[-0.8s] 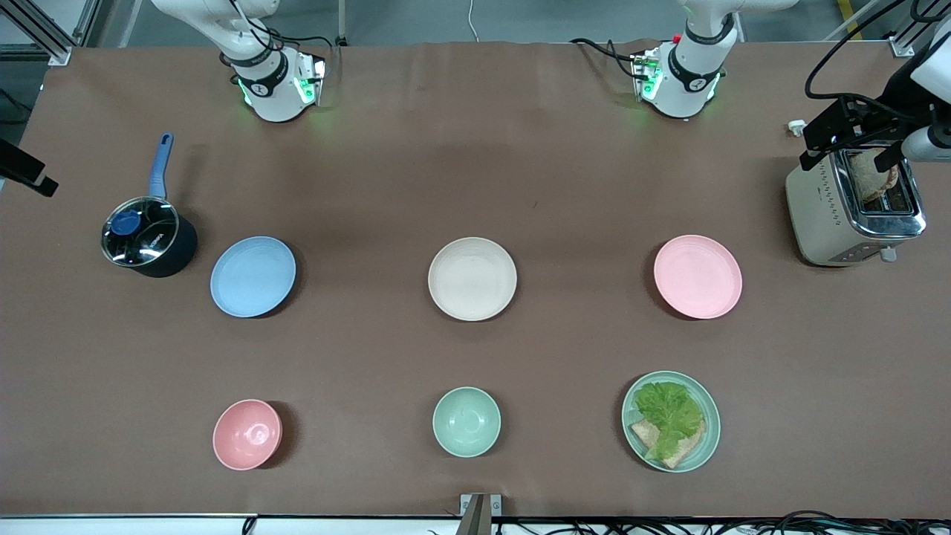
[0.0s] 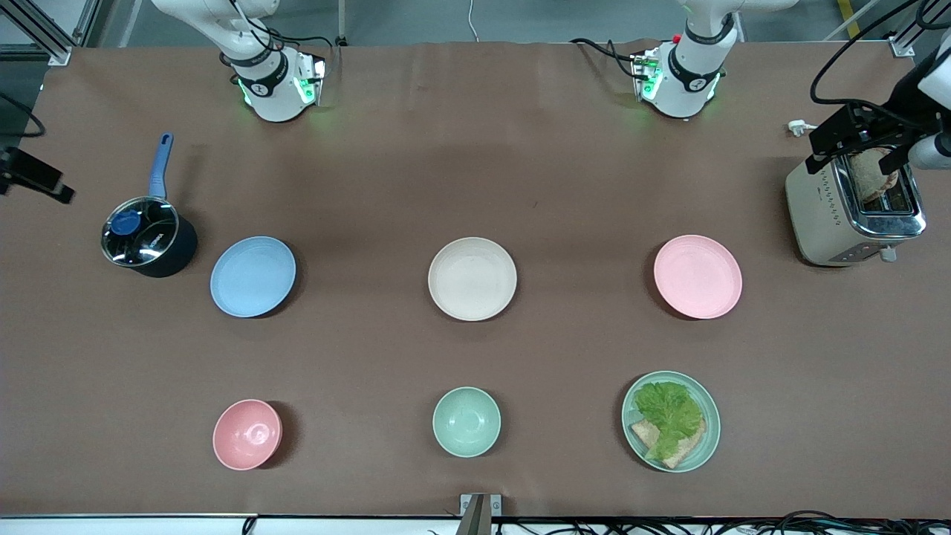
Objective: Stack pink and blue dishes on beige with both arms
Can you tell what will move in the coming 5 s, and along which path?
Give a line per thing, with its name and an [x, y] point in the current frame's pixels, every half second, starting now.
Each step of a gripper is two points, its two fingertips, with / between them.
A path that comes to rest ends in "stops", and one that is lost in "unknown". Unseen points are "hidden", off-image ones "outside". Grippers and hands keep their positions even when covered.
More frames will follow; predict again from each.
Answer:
blue plate: [253, 276] [253, 276] [253, 276] [253, 276] [255, 276] [249, 278] [247, 279] [286, 281] [346, 282] [407, 271] [459, 264]
pink plate: [698, 276] [698, 276] [698, 276] [698, 276] [695, 278] [677, 278] [605, 273] [516, 269] [483, 271] stops
robot's left gripper: [812, 169]/[879, 170] [806, 228]/[859, 232] [753, 273]/[792, 280] [730, 283]/[762, 287] [725, 283]/[734, 284] [734, 286]/[736, 287] [643, 279]/[646, 280] [548, 267]/[550, 267] [517, 276]/[523, 276] [523, 284]/[558, 283] [645, 284]/[696, 276]
robot's right gripper: [17, 193]/[74, 201] [118, 265]/[156, 265] [177, 282]/[203, 276] [207, 282]/[226, 277] [218, 279]/[229, 276] [221, 282]/[223, 282] [186, 276]/[187, 276] [242, 273]/[244, 273] [304, 277]/[306, 278] [364, 266]/[366, 267] [422, 254]/[424, 254]

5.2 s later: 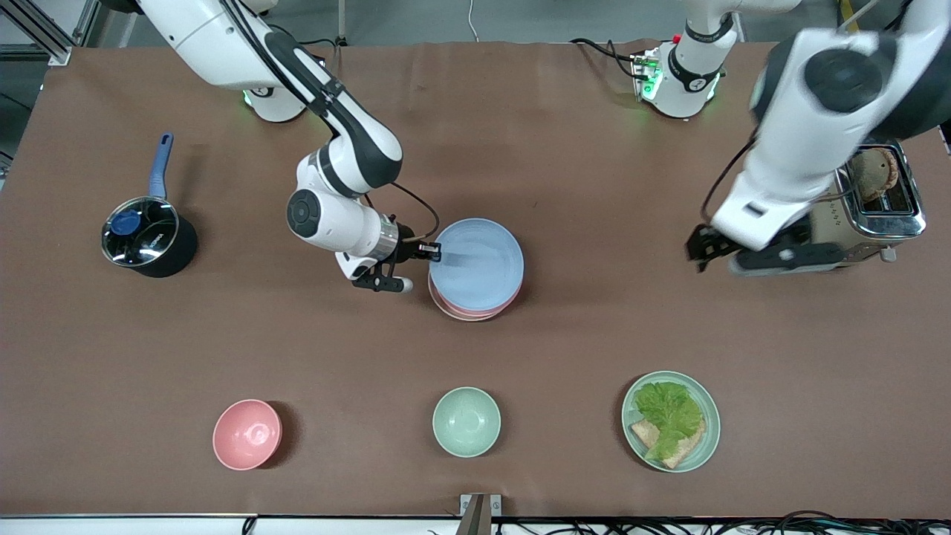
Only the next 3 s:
robot's left gripper: [701, 268]/[758, 263] [804, 194]/[867, 197] [847, 152]/[919, 154] stops
robot's right gripper: [436, 257]/[439, 257] [434, 261]/[436, 261] [419, 264]/[438, 265] [339, 267]/[378, 268] [137, 262]/[190, 274] [3, 201]/[60, 220] outside/[42, 199]

